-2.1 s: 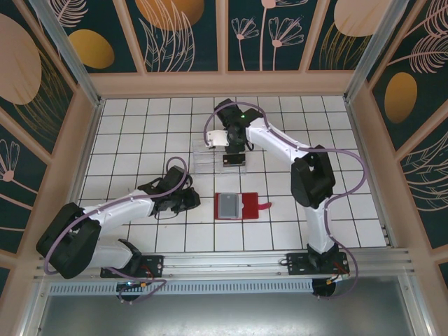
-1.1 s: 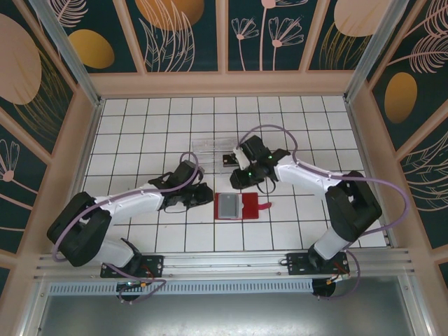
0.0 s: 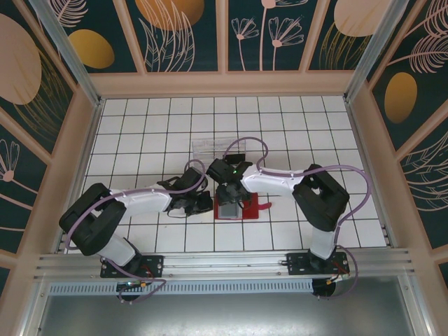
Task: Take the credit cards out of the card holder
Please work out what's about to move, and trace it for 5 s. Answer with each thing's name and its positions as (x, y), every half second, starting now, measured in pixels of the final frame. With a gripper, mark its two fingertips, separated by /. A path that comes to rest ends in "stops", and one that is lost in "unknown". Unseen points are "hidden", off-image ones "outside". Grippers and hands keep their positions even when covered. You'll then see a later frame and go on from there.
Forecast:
robot's left gripper: (211, 206)/(212, 206) (210, 206)/(212, 205) (212, 201)/(214, 201) (217, 197)/(218, 197) (219, 201)/(219, 201) stops
robot's right gripper: (225, 200)/(240, 196) (234, 202)/(249, 197) (262, 198)/(278, 195) (239, 191)/(247, 191) (234, 197)/(236, 197) (237, 205)/(238, 206) stops

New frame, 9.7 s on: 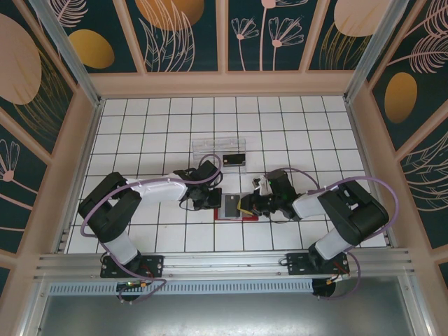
black credit card: (232, 206) (236, 205) (247, 199) (251, 180) (244, 167) (239, 161) (236, 159) (234, 159) stops
robot's left gripper: (218, 204)/(218, 204) (218, 204)/(218, 204) (218, 204)/(219, 204) (216, 202)/(217, 202) (212, 198)/(213, 198) (205, 205)/(206, 205) (201, 206)/(201, 206) stops
robot's right gripper: (238, 207)/(239, 208) (242, 206)/(242, 206) (253, 201)/(253, 201) (258, 179)/(258, 179) (247, 167)/(248, 167) (242, 160)/(242, 160) (236, 155)/(236, 155) (235, 156)/(235, 156) (236, 158)/(236, 157) (233, 152)/(232, 146) (236, 168)/(233, 144)

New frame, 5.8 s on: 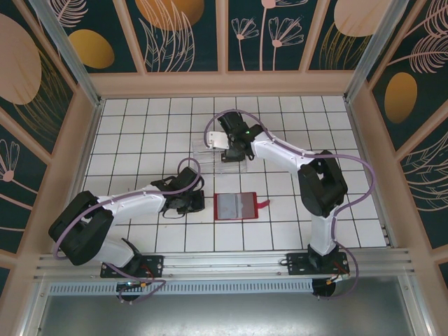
robot's left gripper: (201, 203)/(202, 203) (201, 203)/(202, 203) (202, 203)/(202, 203) (202, 203)/(202, 203) (201, 203)/(202, 203) (205, 200)/(205, 200) (204, 201)/(204, 201) (201, 202)/(201, 202) (201, 203)/(201, 203) (204, 199)/(204, 199) (209, 196)/(209, 196)
robot's right gripper: (231, 149)/(231, 134) (229, 143)/(231, 129) (232, 156)/(234, 135) (231, 149)/(232, 137) (231, 146)/(232, 134) (226, 141)/(234, 131) (222, 199)/(238, 191) (222, 207)/(239, 199) (226, 206)/(243, 198) (240, 206)/(258, 199) (264, 197)/(284, 194)

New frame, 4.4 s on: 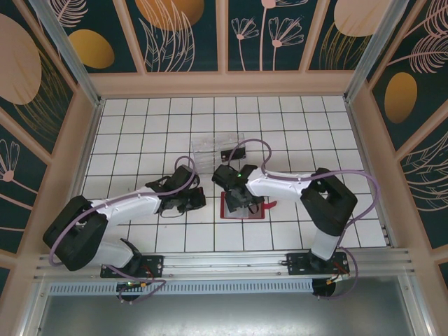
robot's left gripper: (203, 200)/(204, 200) (207, 197)/(207, 197) (215, 197)/(215, 197) (211, 202)/(211, 202) (210, 202)/(211, 202) (214, 200)/(214, 200) (220, 196)/(220, 196) (213, 205)/(213, 205) stops
robot's right gripper: (237, 206)/(254, 198) (261, 202)/(281, 197) (249, 192)/(266, 191) (229, 200)/(248, 194) (232, 202)/(251, 195) (258, 199)/(279, 196) (259, 192)/(278, 192) (232, 202)/(253, 197) (227, 201)/(249, 195) (229, 202)/(250, 197) (237, 204)/(258, 198)

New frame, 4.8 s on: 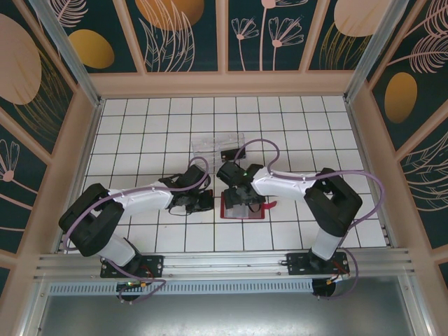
robot's left gripper: (212, 204)/(212, 204) (217, 199)/(217, 199) (222, 198)/(223, 198) (224, 197)/(224, 197) (224, 199)/(224, 199) (225, 202)/(225, 202) stops
robot's right gripper: (233, 204)/(254, 198) (248, 203)/(270, 198) (259, 202)/(282, 199) (261, 190)/(280, 190) (241, 200)/(246, 201) (242, 206)/(244, 206) (242, 208)/(244, 209) (240, 208)/(243, 208) stops

